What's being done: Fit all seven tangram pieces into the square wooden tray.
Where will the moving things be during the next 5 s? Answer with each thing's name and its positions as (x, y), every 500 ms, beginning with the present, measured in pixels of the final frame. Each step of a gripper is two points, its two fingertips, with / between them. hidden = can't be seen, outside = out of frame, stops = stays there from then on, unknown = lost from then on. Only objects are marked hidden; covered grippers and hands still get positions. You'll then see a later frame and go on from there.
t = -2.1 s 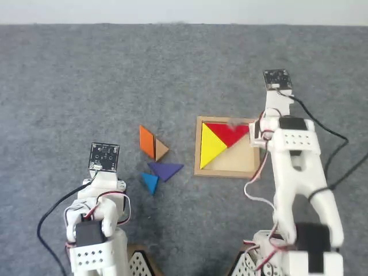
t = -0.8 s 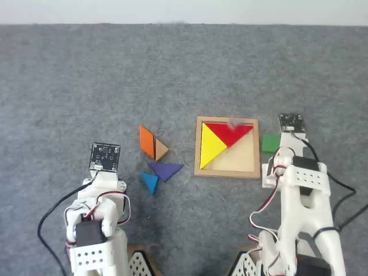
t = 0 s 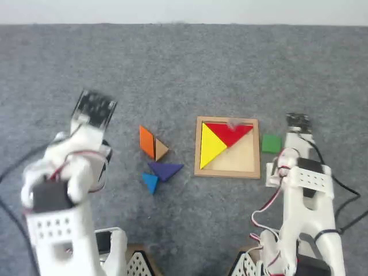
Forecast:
orange parallelogram: (147, 142) (147, 142) (147, 142) (147, 142) (139, 144) (132, 143) (131, 143) (127, 141) (122, 140) (119, 140) (125, 138)
left gripper: (90, 167)/(98, 170) (117, 145)/(127, 147) (135, 143)/(146, 144) (141, 141)/(152, 143) (135, 142)/(148, 145) (127, 137)/(140, 139) (132, 140)/(145, 144) (125, 141)/(138, 147) (116, 138)/(128, 143) (112, 133)/(125, 138) (122, 133)/(134, 139)
right gripper: (278, 177)/(286, 177) (305, 193)/(312, 195) (304, 198)/(311, 200) (302, 198)/(309, 200) (302, 198)/(309, 200) (302, 198)/(309, 200) (301, 196)/(308, 198) stops

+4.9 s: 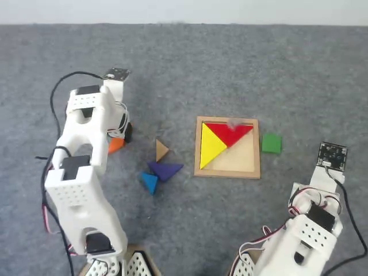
orange parallelogram: (119, 140) (150, 133) (211, 142) (231, 147) (236, 148) (241, 146) (246, 142) (247, 143) stops
left gripper: (116, 135)/(128, 140) (147, 129)/(158, 134) (209, 136)/(218, 144) (229, 141)/(239, 149) (234, 143)/(245, 149) (238, 142)/(250, 147) (241, 139)/(253, 144) (241, 138)/(254, 142) (234, 124)/(249, 127) (210, 121)/(225, 125) (177, 133)/(191, 138)

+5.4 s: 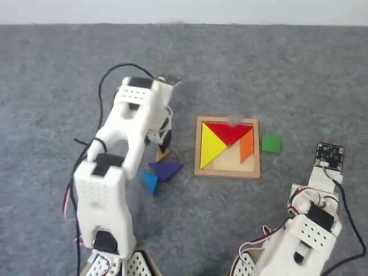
small tan triangle: (161, 150) (161, 150) (161, 150) hidden hidden hidden (159, 145) (155, 144) (150, 142) (147, 141) hidden
left gripper: (149, 143)/(164, 148) (154, 150)/(168, 155) (157, 150)/(171, 157) (157, 149)/(171, 156) (157, 147)/(171, 154) (153, 148)/(166, 154) (154, 143)/(166, 149) (151, 140)/(163, 145) (147, 138)/(158, 143) (169, 137)/(178, 142) (214, 141)/(222, 148)

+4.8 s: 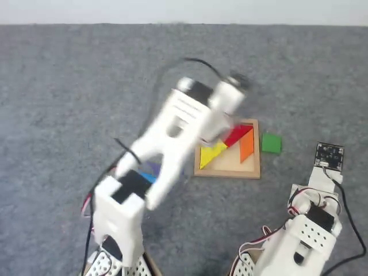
small tan triangle: hidden hidden hidden hidden (233, 145) (234, 149) (236, 151) (236, 152) stops
left gripper: (205, 137)/(214, 143) (228, 148)/(235, 155) (231, 148)/(238, 156) (232, 144)/(239, 151) (230, 139)/(238, 146) (228, 136)/(237, 143) (227, 140)/(236, 147) (192, 138)/(202, 144) (149, 135)/(159, 139) (106, 131)/(116, 135) (92, 151)/(103, 150)
right gripper: (299, 198)/(306, 199) (299, 198)/(306, 199) (299, 198)/(306, 199) (299, 198)/(306, 199) (299, 198)/(306, 199) (299, 198)/(306, 199) (299, 198)/(306, 199) (297, 195)/(304, 196) (295, 191)/(302, 192) (292, 187)/(300, 188) (285, 153)/(298, 154)

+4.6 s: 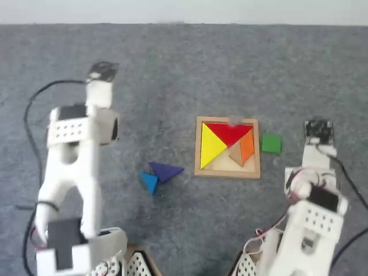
green square: (271, 144) (271, 144) (271, 144) (270, 143) (268, 143) (246, 152) (218, 163) (220, 162) (223, 155) (223, 155) (224, 159)
left gripper: (98, 139)/(108, 141) (92, 151)/(103, 150) (91, 152)/(102, 151) (92, 154)/(103, 152) (92, 155)/(103, 154) (96, 157)/(107, 156) (100, 159)/(111, 158) (103, 159)/(114, 159) stops
right gripper: (294, 179)/(302, 180) (281, 151)/(294, 151) (262, 142)/(280, 141) (260, 142)/(279, 142) (259, 143)/(278, 143) (237, 153)/(255, 150) (211, 167)/(226, 158) (212, 167)/(228, 157) (215, 160)/(231, 149) stops

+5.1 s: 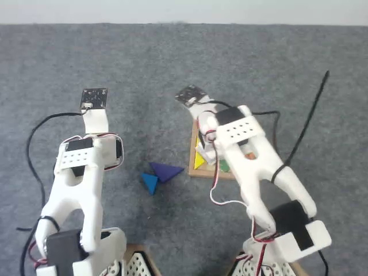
left gripper: (103, 160)/(114, 160) (103, 160)/(114, 160) (103, 160)/(114, 160) (103, 160)/(114, 160) (103, 160)/(114, 160) (103, 160)/(114, 160) (103, 160)/(114, 160) (103, 161)/(114, 161) (104, 158)/(115, 159) (121, 160)/(131, 164) (146, 168)/(155, 177)
right gripper: (213, 160)/(228, 152) (237, 150)/(247, 145) (233, 155)/(241, 151) (233, 153)/(241, 150) (240, 151)/(247, 148) (246, 150)/(254, 147) (253, 148)/(260, 145) (246, 150)/(254, 148) (250, 149)/(257, 148) (258, 165)/(265, 164) (262, 177)/(270, 175)

